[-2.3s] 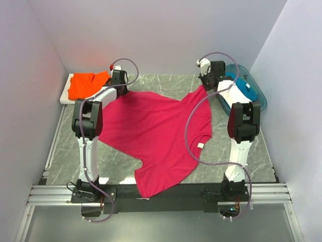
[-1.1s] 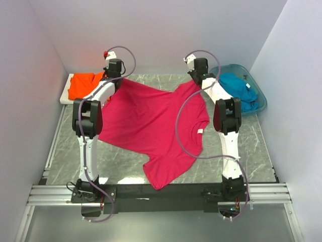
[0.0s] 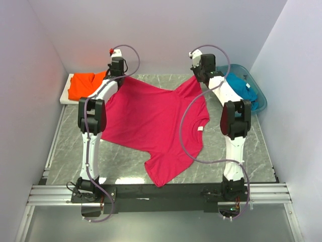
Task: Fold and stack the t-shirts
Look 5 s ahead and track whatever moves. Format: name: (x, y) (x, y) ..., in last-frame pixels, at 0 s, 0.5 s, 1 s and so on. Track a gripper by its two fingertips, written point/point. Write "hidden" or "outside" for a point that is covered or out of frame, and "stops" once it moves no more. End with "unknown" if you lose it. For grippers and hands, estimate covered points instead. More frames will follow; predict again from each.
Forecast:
crimson t-shirt: (157, 124) (157, 124) (157, 124) (157, 125) (157, 126) (156, 127) (156, 128) (155, 129) stops
robot's left gripper: (117, 73)/(117, 73) (116, 74)/(116, 74) (117, 77)/(117, 77) (116, 77)/(116, 77) (113, 80)/(113, 80) (112, 80)/(112, 80) (111, 80)/(111, 80) (111, 83)/(111, 83) (110, 85)/(110, 85) (109, 87)/(109, 87) (108, 88)/(109, 87)
robot's right gripper: (199, 76)/(199, 76) (198, 73)/(198, 73) (197, 79)/(197, 79) (199, 82)/(199, 82) (196, 87)/(196, 87) (195, 90)/(195, 90) (196, 94)/(196, 94) (196, 96)/(196, 96) (195, 100)/(195, 100) (195, 104)/(195, 104) (196, 104)/(196, 104)

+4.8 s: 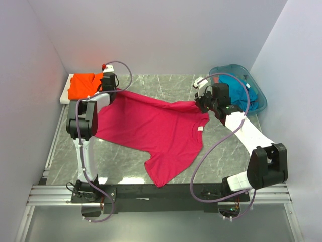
robot's left gripper: (109, 87)/(109, 87) (99, 88)/(110, 86) (95, 80)/(108, 78) (90, 81)/(103, 77) (88, 80)/(102, 76) (90, 85)/(104, 81) (91, 91)/(105, 87) (92, 92)/(106, 88) stops
robot's right gripper: (196, 104)/(196, 104) (196, 104)/(196, 104) (196, 107)/(196, 107) (193, 115)/(193, 115) (189, 122)/(189, 122) (186, 125)/(186, 125) (182, 129)/(182, 129) (182, 132)/(182, 132) (180, 134)/(180, 134) (179, 136)/(179, 136) (175, 147)/(176, 143)

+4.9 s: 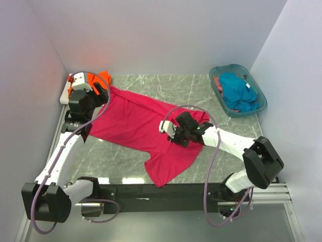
crimson t-shirt: (153, 131) (153, 131) (153, 131) (153, 131) (153, 131) (153, 131) (153, 131) (153, 131) (153, 131) (157, 132) (167, 135)
robot's left gripper: (92, 94)/(106, 90) (86, 96)/(101, 93) (82, 104)/(98, 100) (83, 105)/(99, 101) (83, 105)/(99, 101) (83, 105)/(99, 101) (83, 105)/(99, 101) (83, 105)/(99, 101) (83, 105)/(100, 101) (84, 104)/(101, 101) (92, 105)/(108, 102)
robot's right gripper: (176, 144)/(177, 142) (175, 117)/(177, 114) (173, 124)/(177, 122) (172, 123)/(175, 122) (168, 127)/(168, 127) (161, 128)/(163, 127) (197, 129)/(202, 129) (199, 135)/(203, 135) (201, 137)/(201, 137) (211, 139)/(211, 139) (224, 144)/(225, 144)

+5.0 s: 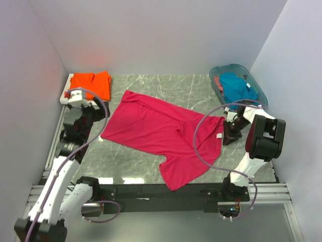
robot's left gripper: (92, 105)/(108, 102) (116, 106)/(124, 101) (116, 104)/(122, 98) (117, 103)/(121, 99) (118, 104)/(122, 100) (120, 102)/(123, 99) (122, 100)/(122, 100) (122, 98)/(122, 98) (121, 96)/(121, 96) (119, 96)/(119, 96) (117, 99)/(122, 95)
robot's right gripper: (224, 144)/(225, 144) (212, 136)/(215, 135) (180, 116)/(184, 112) (178, 119)/(181, 116) (178, 120)/(181, 117) (178, 120)/(180, 118) (178, 121)/(180, 119) (177, 123)/(180, 121) (179, 122)/(179, 122) (180, 122)/(180, 122) (178, 124)/(181, 121)

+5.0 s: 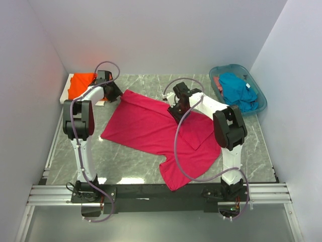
robot's left gripper: (117, 99)/(122, 95) (98, 95)/(110, 86) (103, 143)/(111, 131) (103, 146)/(109, 135) (101, 149)/(105, 141) (99, 147)/(103, 140) (97, 145)/(102, 137) (97, 144)/(101, 136) (97, 144)/(102, 136) (102, 148)/(106, 142) (101, 141)/(103, 136)
robot's right gripper: (178, 124)/(181, 121) (203, 112)/(208, 109) (222, 126)/(227, 127) (217, 126)/(221, 125) (187, 153)/(185, 139) (187, 191)/(179, 181) (178, 195)/(171, 186) (176, 193)/(171, 187) (172, 189)/(171, 188) (172, 184)/(172, 184) (173, 183)/(173, 183)

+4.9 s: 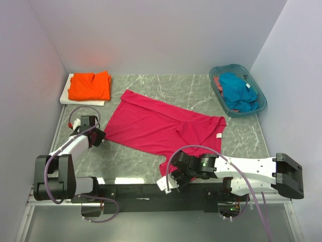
crimson t-shirt: (167, 135) (167, 134) (167, 133) (167, 133) (167, 133) (167, 132) (166, 131) (166, 130) (166, 128) (166, 127) (166, 126)
robot's left gripper: (101, 141)/(104, 136) (102, 136)/(102, 136) (99, 135)/(102, 131) (100, 141)/(103, 136) (101, 134)/(102, 133) (101, 132)/(101, 132) (101, 133)/(101, 133) (100, 125)/(100, 125) (102, 124)/(102, 124) (103, 119)/(103, 119) (105, 113)/(105, 113)
robot's right gripper: (173, 183)/(173, 183) (177, 176)/(177, 176) (179, 173)/(179, 173) (179, 173)/(179, 173) (179, 172)/(179, 172) (183, 164)/(183, 164) (189, 155)/(189, 155) (190, 147)/(190, 147) (193, 141)/(193, 141) (196, 133)/(196, 133) (203, 126)/(203, 126)

